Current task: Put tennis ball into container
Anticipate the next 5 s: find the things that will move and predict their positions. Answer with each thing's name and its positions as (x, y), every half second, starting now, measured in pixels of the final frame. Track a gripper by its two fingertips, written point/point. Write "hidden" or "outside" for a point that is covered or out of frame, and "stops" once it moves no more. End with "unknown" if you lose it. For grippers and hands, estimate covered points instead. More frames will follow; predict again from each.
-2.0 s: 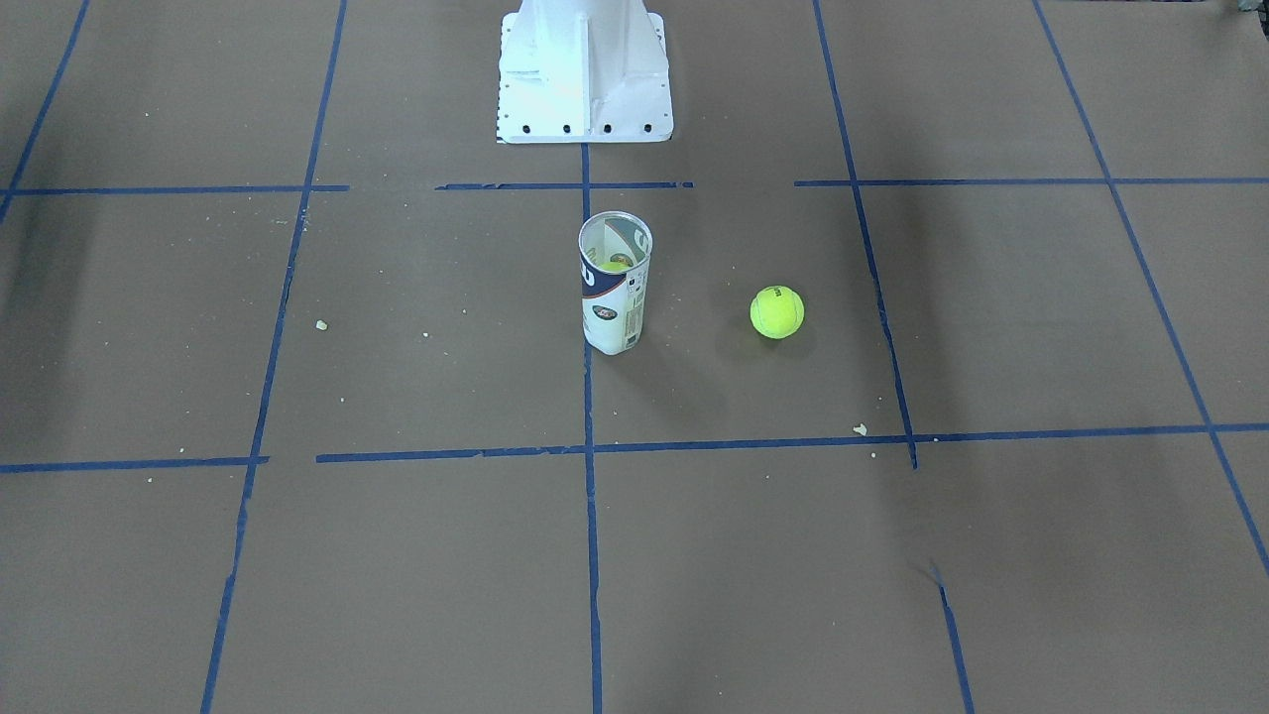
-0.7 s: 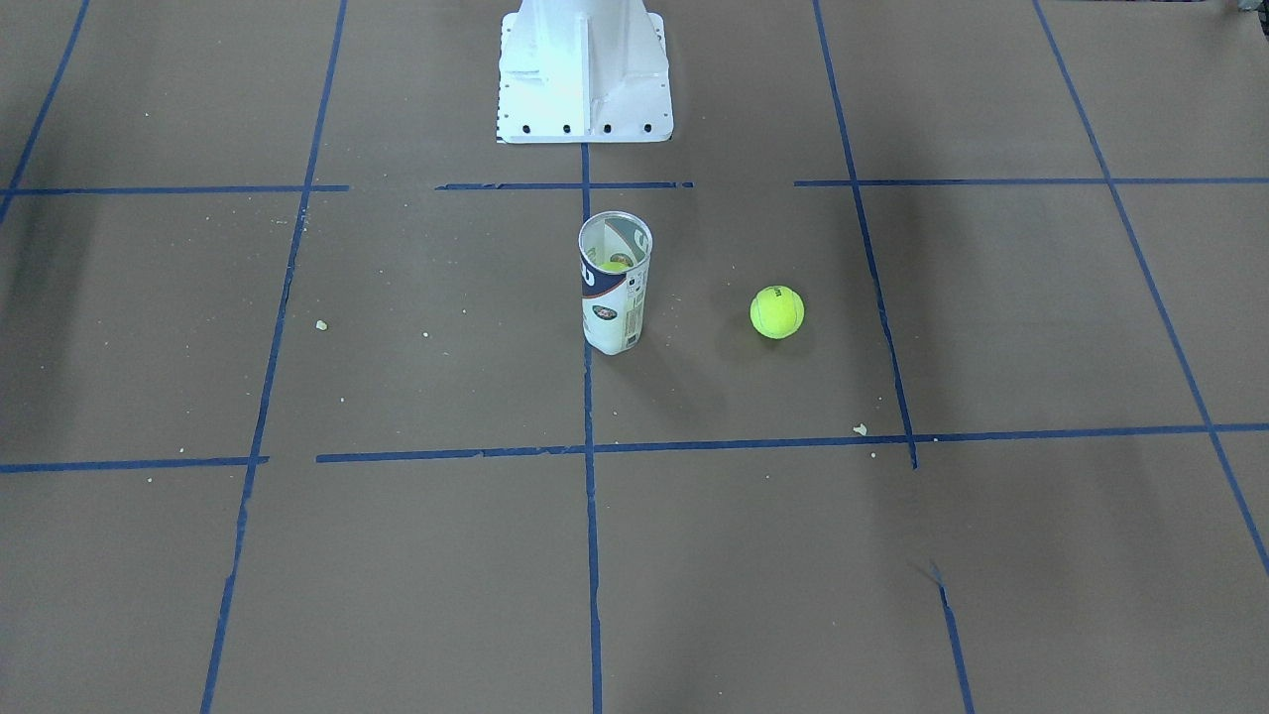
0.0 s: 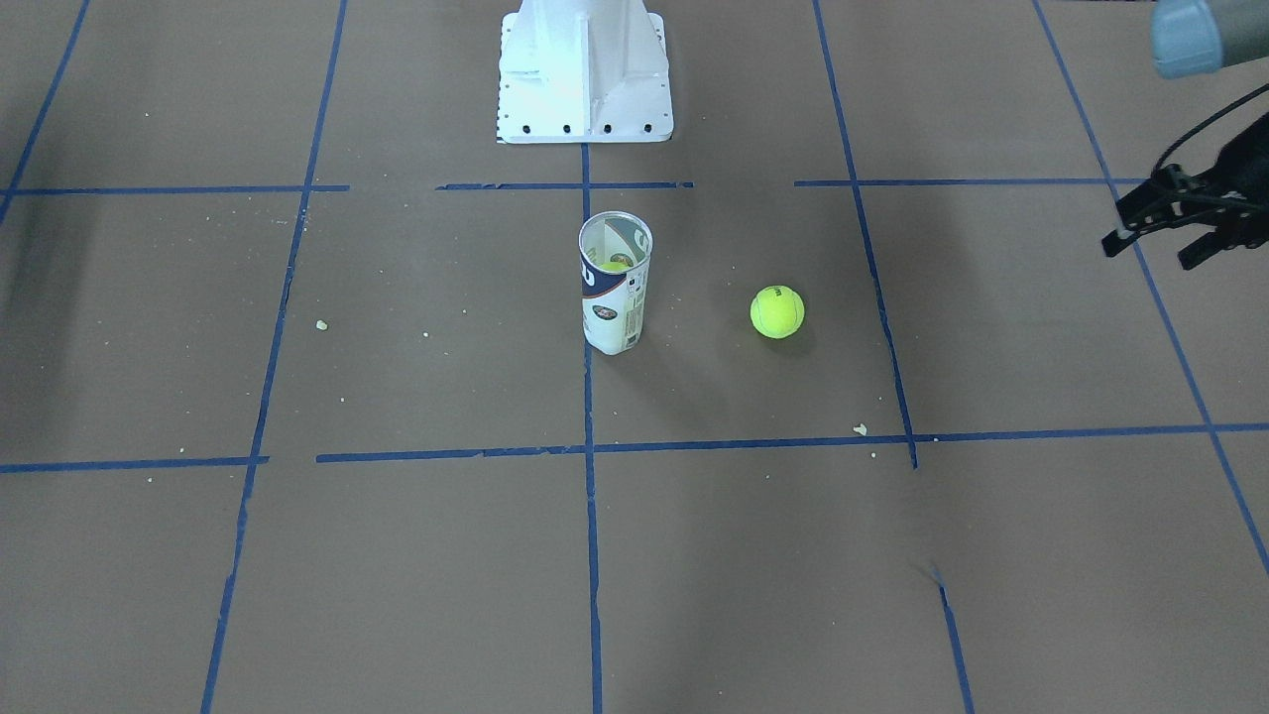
yellow-green tennis ball: (777, 311) (777, 311) (777, 311) (777, 311) (777, 311) (777, 311) (778, 304) (779, 292) (753, 268) (660, 212) (635, 220)
robot's left gripper: (1180, 264)/(1110, 251) (944, 291)/(874, 292) (845, 305)/(779, 313) (818, 306)/(755, 316) (807, 308)/(744, 318) (804, 307)/(743, 317) (802, 312)/(746, 320) (802, 320)/(758, 327) (775, 268)/(727, 279) (670, 204)/(628, 230) (634, 230)/(597, 264)

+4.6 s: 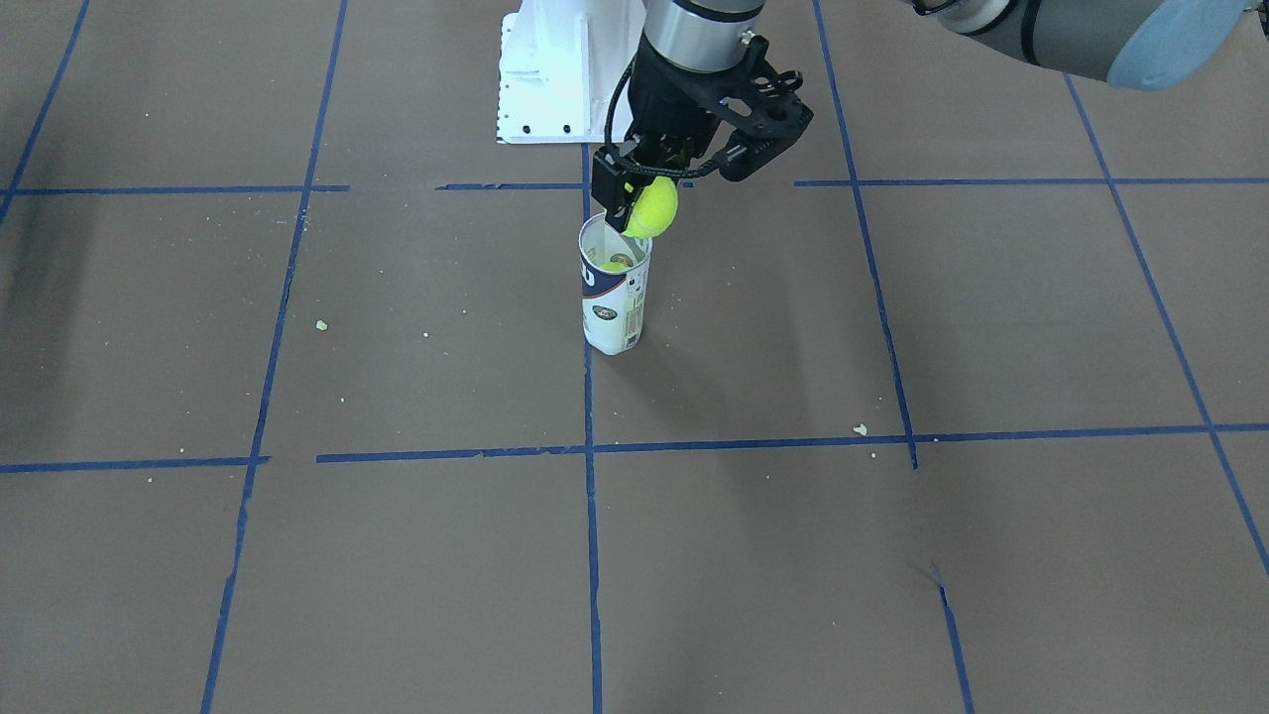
yellow-green tennis ball: (646, 204) (634, 222) (621, 240) (619, 243) stops
robot's left gripper: (659, 204)/(618, 232) (634, 233)/(597, 268) (633, 236)/(596, 270) (634, 232)/(597, 266) (643, 219)/(589, 269) (671, 218)/(612, 262) (826, 249)/(750, 271) (1120, 295)/(1035, 296) outside outside outside

